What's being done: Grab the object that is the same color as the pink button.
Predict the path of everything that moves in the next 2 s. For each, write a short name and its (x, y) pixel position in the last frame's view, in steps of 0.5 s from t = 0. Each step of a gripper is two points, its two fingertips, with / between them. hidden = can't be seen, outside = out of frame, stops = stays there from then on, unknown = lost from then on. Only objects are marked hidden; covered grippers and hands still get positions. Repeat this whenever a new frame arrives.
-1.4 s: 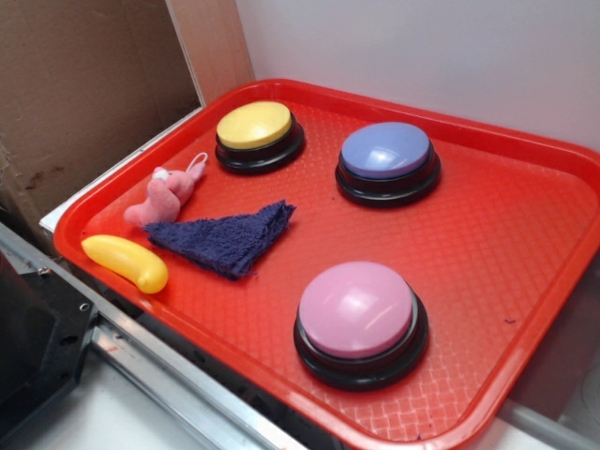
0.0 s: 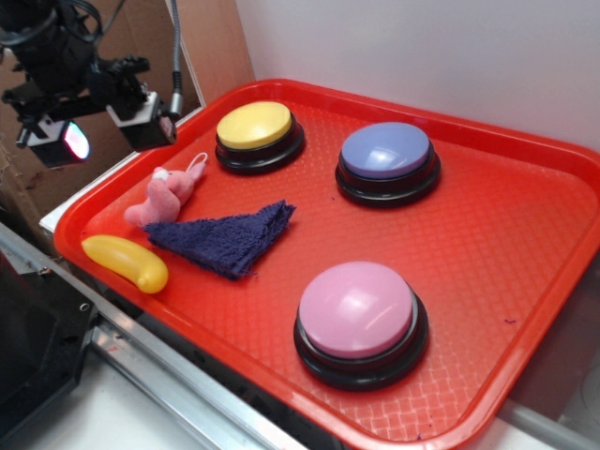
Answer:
pink plush bunny: (165, 195) (165, 196) (167, 201) (147, 175) (127, 89)
robot's right gripper: (86, 158)/(155, 143) (120, 193)/(186, 182) (146, 213)/(207, 200) (143, 198)/(185, 190) (134, 111)/(175, 108)

